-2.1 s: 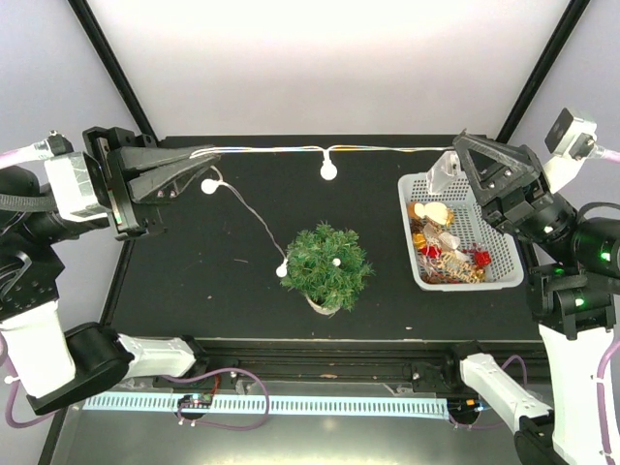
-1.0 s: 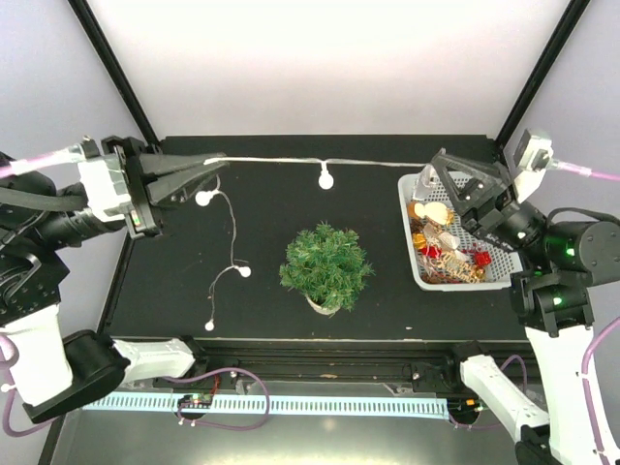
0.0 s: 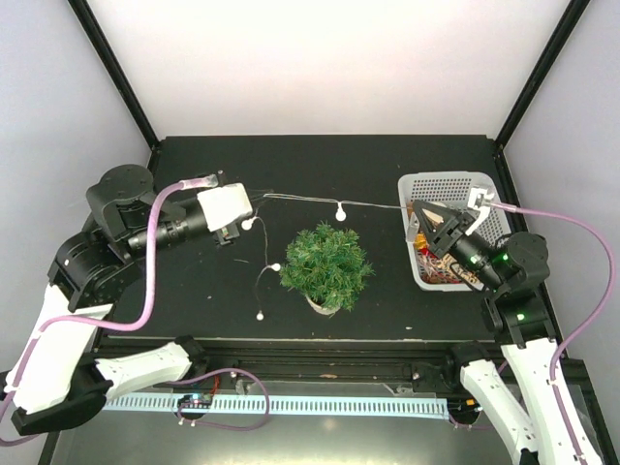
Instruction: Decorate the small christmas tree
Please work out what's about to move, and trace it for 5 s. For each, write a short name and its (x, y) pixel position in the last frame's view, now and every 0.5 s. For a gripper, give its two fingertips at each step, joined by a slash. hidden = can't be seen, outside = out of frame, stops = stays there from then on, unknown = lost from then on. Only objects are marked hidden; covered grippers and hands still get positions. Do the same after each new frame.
string of white bulb lights: (327, 208) (327, 208) (321, 215) (312, 227) (303, 238) (298, 249) (298, 252) (298, 256) (304, 263) stops
robot's left gripper: (271, 191)/(271, 191) (274, 191)/(274, 191) (278, 190)/(278, 190) (282, 205)/(282, 205) (282, 213)/(282, 213) (281, 215)/(281, 215) (279, 218)/(279, 218) (275, 227)/(275, 227) (274, 247)/(274, 247) (275, 252)/(275, 252) (274, 262)/(274, 262)
robot's right gripper: (414, 202)/(414, 202) (404, 203)/(404, 203) (391, 209)/(391, 209) (380, 216)/(380, 216) (376, 240)/(376, 240) (375, 259)/(375, 259) (366, 280)/(366, 280) (366, 279)/(374, 278) (374, 271)/(383, 270) (376, 266)/(385, 265) (376, 266)/(385, 265)

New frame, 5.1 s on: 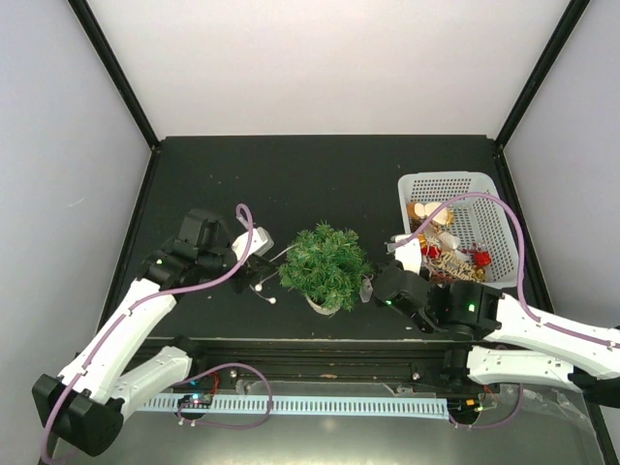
string of white bulb lights: (308, 265) (315, 268) (317, 269) (305, 269) (305, 269) (305, 269) (305, 269) (305, 269) (303, 272) (300, 276) (298, 287)
robot's left gripper: (274, 265)/(274, 265) (284, 290)/(285, 296) (286, 294)/(286, 305) (257, 259)/(263, 278) (236, 262)/(242, 282) (245, 273)/(250, 291) (249, 269)/(254, 282) (251, 276)/(252, 278) (242, 273)/(242, 273) (243, 291)/(243, 291) (252, 313)/(252, 313)
robot's right gripper: (375, 266)/(384, 265) (374, 267)/(383, 266) (373, 267)/(382, 266) (380, 262)/(389, 261) (375, 262)/(385, 261) (374, 263)/(384, 262) (371, 263)/(381, 262) (372, 262)/(382, 261) (376, 260)/(386, 259) (383, 258)/(392, 257) (387, 257)/(395, 256)

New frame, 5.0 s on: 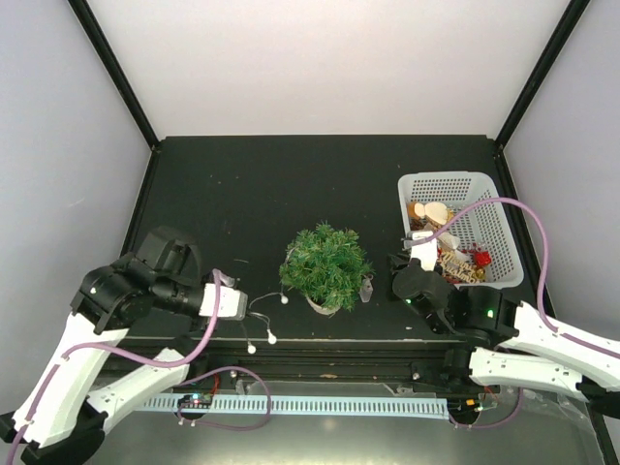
string of white bulb lights: (297, 288) (306, 286) (334, 302) (348, 289) (345, 283) hidden hidden (347, 275) (349, 271) (343, 261) (344, 261)
robot's left gripper: (252, 313)/(252, 313) (280, 300)/(280, 300) (333, 310)/(333, 310) (382, 272)/(382, 272) (381, 277)/(381, 277) (371, 278)/(371, 278) (392, 260)/(392, 260) (410, 241)/(410, 241) (417, 224)/(417, 224) (381, 177)/(381, 177) (359, 169)/(359, 169)
robot's right gripper: (387, 257)/(395, 256) (390, 255)/(399, 254) (398, 248)/(407, 248) (410, 247)/(419, 247) (404, 254)/(413, 254) stops

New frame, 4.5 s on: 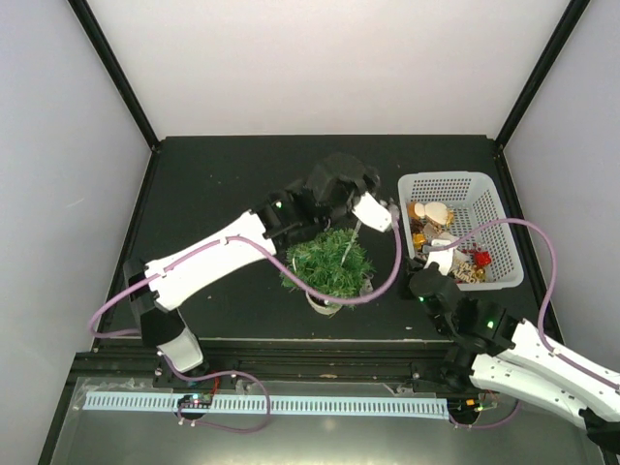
string of white bulb lights: (343, 261) (344, 261) (341, 260) (332, 262) (325, 262) (325, 262) (329, 264) (328, 268) (323, 270) (320, 270) (315, 270)
robot's left gripper: (377, 173)/(377, 173) (358, 170)/(358, 170) (341, 171)/(341, 171) (307, 178)/(307, 178) (282, 200)/(282, 200) (282, 229)/(282, 229) (296, 251)/(296, 251) (303, 265)/(303, 265) (307, 277)/(305, 280) (323, 260)/(306, 290) (268, 195)/(270, 232)
robot's right gripper: (403, 259)/(411, 259) (403, 258)/(411, 258) (403, 258)/(411, 258) (401, 258)/(409, 259) (398, 258)/(406, 258) (396, 258)/(404, 258) (394, 259)/(402, 259) (393, 258)/(401, 258) (391, 257)/(399, 257) (390, 257)/(399, 257) (388, 252)/(397, 251)

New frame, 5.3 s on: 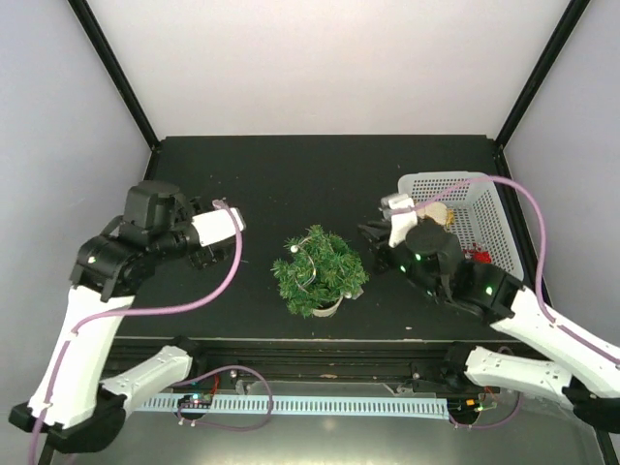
string of white bulb lights: (314, 270) (314, 270) (314, 270) (314, 270) (314, 270) (313, 268) (306, 259) (301, 247) (294, 242) stops
small potted christmas tree: (320, 271) (320, 271) (320, 271) (320, 271) (320, 271) (316, 267) (306, 258) (303, 250) (297, 246) stops
robot's left gripper: (219, 208)/(234, 240) (209, 220)/(230, 240) (221, 234)/(240, 251) (217, 233)/(237, 249) (213, 231)/(234, 246) (210, 230)/(232, 244) (208, 230)/(230, 244) (202, 228)/(226, 241) stops
robot's right gripper: (357, 229)/(366, 225) (347, 233)/(355, 228) (373, 275)/(377, 274) (351, 318)/(354, 317) (338, 317)/(340, 316) (332, 305)/(334, 305) (324, 293)/(326, 292) (323, 270)/(327, 270) (351, 257)/(361, 258) (399, 220)/(419, 228) (401, 261)/(422, 268)

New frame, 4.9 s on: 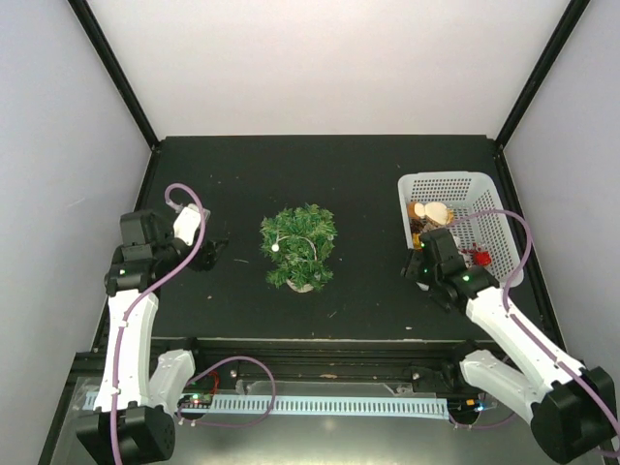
white basket of ornaments: (459, 231) (439, 243) (427, 250) stops
robot's right gripper: (403, 260)/(424, 267) (379, 267)/(397, 273) (358, 263)/(377, 268) (385, 272)/(403, 276) (378, 276)/(396, 280) (375, 280)/(393, 281) (386, 276)/(395, 276) (390, 275)/(400, 276) (386, 278)/(401, 279) (389, 281)/(399, 281) (397, 285)/(397, 285)

